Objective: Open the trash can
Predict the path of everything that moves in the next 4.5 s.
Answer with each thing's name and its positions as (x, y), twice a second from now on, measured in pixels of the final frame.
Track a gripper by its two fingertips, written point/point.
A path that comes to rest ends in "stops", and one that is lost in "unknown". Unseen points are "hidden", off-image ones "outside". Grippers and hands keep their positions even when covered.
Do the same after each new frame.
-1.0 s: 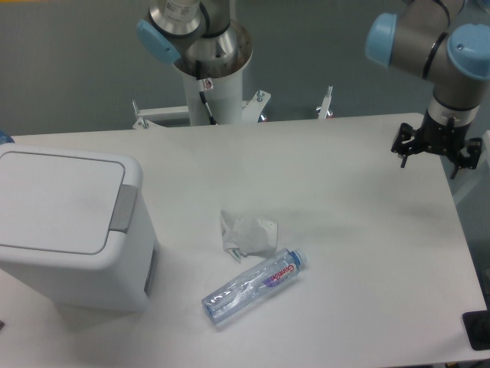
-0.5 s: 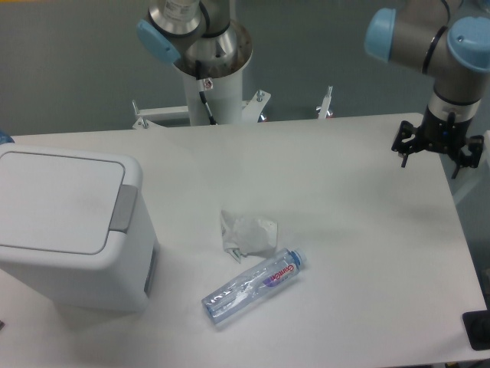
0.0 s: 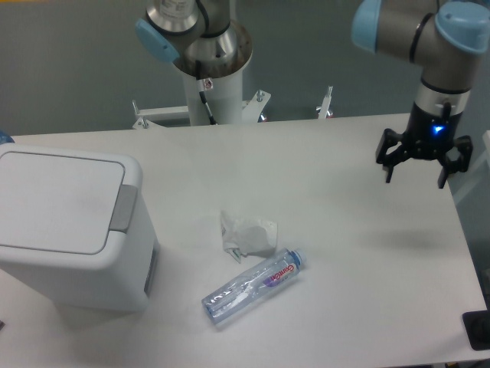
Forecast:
white trash can lid: (55, 202) (55, 202) (55, 202) (55, 202) (55, 202) (55, 202) (52, 199) (28, 174) (3, 165) (3, 165)
gripper: (446, 183)/(395, 178) (394, 198)/(343, 197) (295, 211)/(241, 201) (243, 207)/(187, 197) (202, 220)/(146, 207) (196, 223)/(141, 210) (189, 223)/(134, 210) (190, 226)/(135, 212) (190, 224)/(134, 210) (298, 204)/(241, 200)

